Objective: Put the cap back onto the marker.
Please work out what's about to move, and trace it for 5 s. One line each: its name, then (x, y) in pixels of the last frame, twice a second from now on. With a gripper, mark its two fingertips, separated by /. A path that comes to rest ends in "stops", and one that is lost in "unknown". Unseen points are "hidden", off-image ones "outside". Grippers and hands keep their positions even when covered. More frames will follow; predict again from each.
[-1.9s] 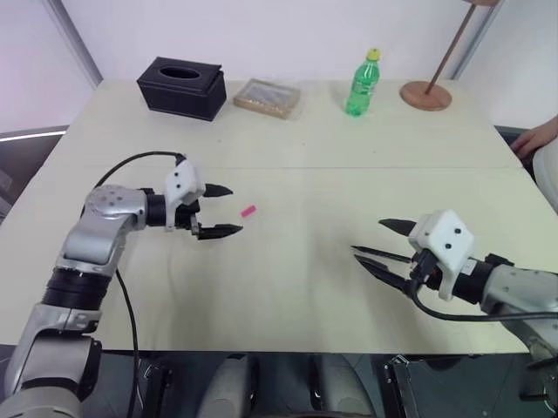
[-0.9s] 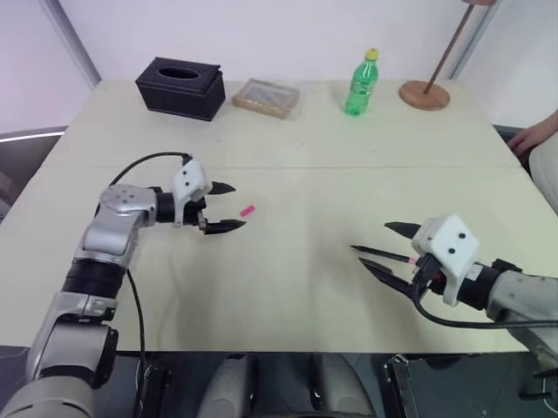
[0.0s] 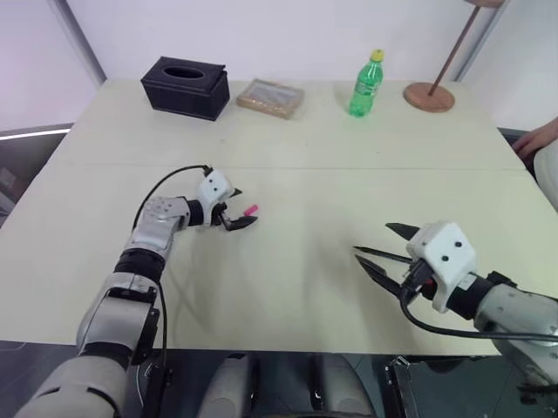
pink marker cap: (248, 211) (250, 210) (253, 209) (258, 207) (258, 206) (253, 207) (250, 208) (265, 211) (283, 215) (292, 215) (301, 214)
thin black marker: (385, 254) (385, 254) (385, 254) (385, 254) (385, 254) (385, 254) (385, 255) (383, 242) (378, 226) (369, 225) (360, 225)
left gripper: (242, 192)/(258, 218) (252, 201)/(259, 212) (259, 205)/(261, 211) (265, 205)/(265, 212) (265, 204)/(265, 212) (260, 205)/(261, 213) (257, 206)/(258, 214) (273, 209)/(273, 217) (291, 213)/(290, 221) (300, 213)/(299, 221) (309, 212)/(308, 220)
right gripper: (385, 225)/(355, 254) (385, 225)/(355, 256) (391, 227)/(362, 255) (406, 225)/(380, 250) (403, 230)/(381, 253) (395, 239)/(379, 259) (385, 251)/(381, 259) (383, 239)/(380, 246) (378, 223)/(375, 230) (369, 222)/(366, 229) (360, 221)/(357, 228)

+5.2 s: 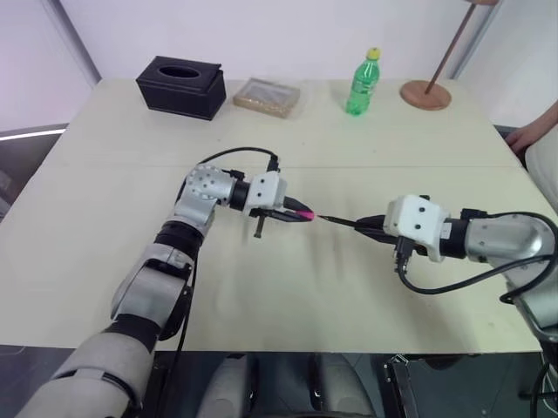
thin black marker: (357, 225) (355, 224) (355, 224) (355, 224) (355, 226) (355, 226) (356, 226) (353, 226) (348, 228) (342, 228) (337, 228)
right gripper: (357, 220)/(354, 228) (355, 220)/(353, 227) (355, 220)/(352, 228) (355, 220)/(353, 228) (355, 222)/(352, 230) (355, 222)/(353, 230) (356, 222)/(354, 230) (354, 223)/(351, 231) (348, 224)/(346, 232) (343, 224)/(341, 232) (337, 224)/(336, 232)

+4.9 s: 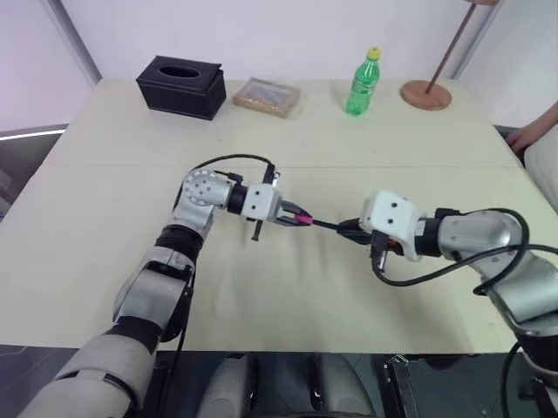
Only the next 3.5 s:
pink marker cap: (303, 219) (300, 221) (299, 217) (297, 218) (294, 221) (294, 221) (329, 216) (377, 193)
thin black marker: (338, 228) (334, 230) (333, 225) (331, 226) (328, 227) (328, 228) (360, 227) (398, 217)
left gripper: (312, 217)/(310, 225) (309, 219)/(307, 227) (308, 214)/(306, 223) (306, 216)/(304, 225) (309, 217)/(306, 229) (324, 215)/(315, 244) (306, 203)/(299, 246) (280, 191)/(288, 229)
right gripper: (338, 224)/(337, 232) (334, 226)/(332, 233) (333, 221)/(331, 229) (331, 223)/(329, 230) (328, 224)/(326, 231) (328, 224)/(326, 233) (361, 225)/(358, 232) (401, 215)/(396, 221)

